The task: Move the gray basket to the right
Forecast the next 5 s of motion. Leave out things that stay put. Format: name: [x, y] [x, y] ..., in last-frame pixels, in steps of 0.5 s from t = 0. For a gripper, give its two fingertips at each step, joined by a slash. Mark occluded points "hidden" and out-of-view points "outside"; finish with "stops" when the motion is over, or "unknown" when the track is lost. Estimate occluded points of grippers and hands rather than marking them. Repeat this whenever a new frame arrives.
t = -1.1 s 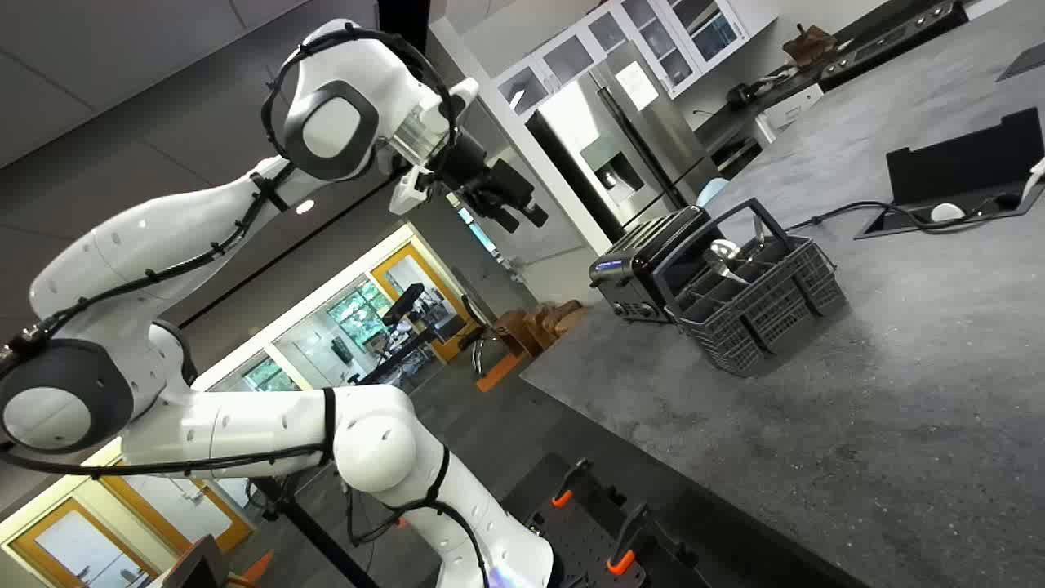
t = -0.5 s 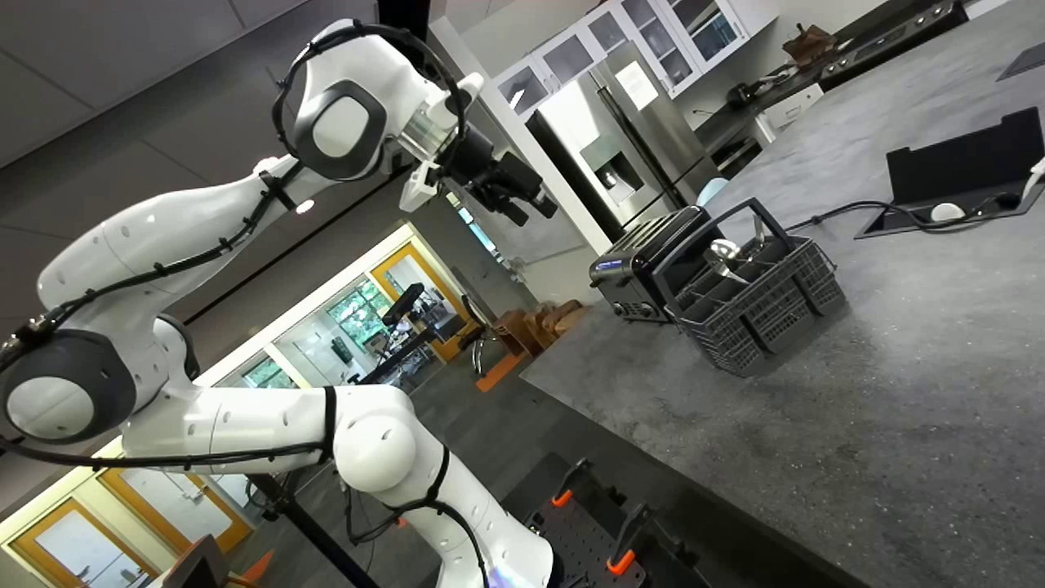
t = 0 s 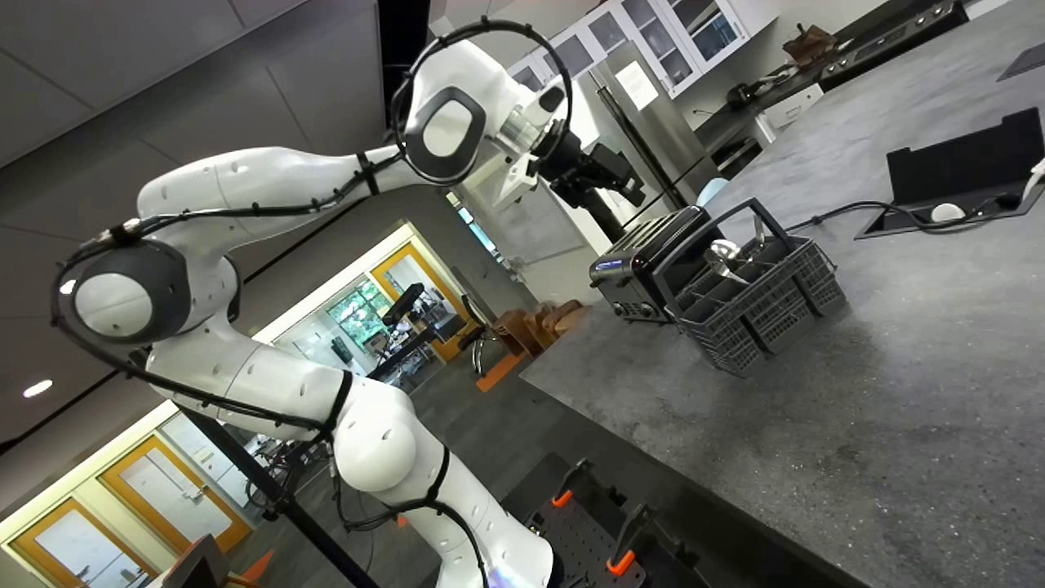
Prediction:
gray cutlery basket: [754, 296] [754, 296] [754, 296] [754, 296] [753, 296] [753, 296] [748, 286] [751, 272] [772, 259] [796, 261] [820, 265]
gripper: [639, 199]/[608, 214] [695, 199]/[663, 208] [703, 213]/[673, 216] [707, 229]/[679, 229] [708, 238]/[687, 238] [700, 242]/[694, 242] [698, 241]/[692, 242] [694, 211]/[686, 214] [713, 192]/[702, 197] [743, 176]/[729, 183] [749, 186]/[735, 193]

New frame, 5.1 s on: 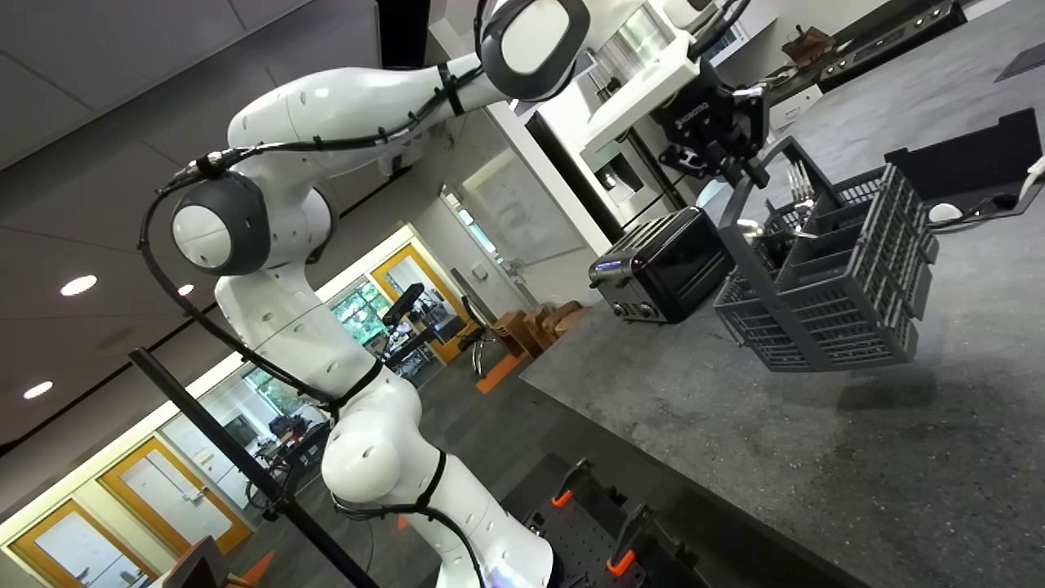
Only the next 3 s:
gray cutlery basket: [826, 266] [889, 269] [952, 271] [1004, 273] [1012, 276] stops
gripper: [765, 182]/[750, 188] [845, 156]/[827, 165] [914, 153]/[893, 164] [949, 166]/[925, 177] [962, 156]/[920, 176] [920, 55]/[829, 117] [806, 65]/[743, 117]

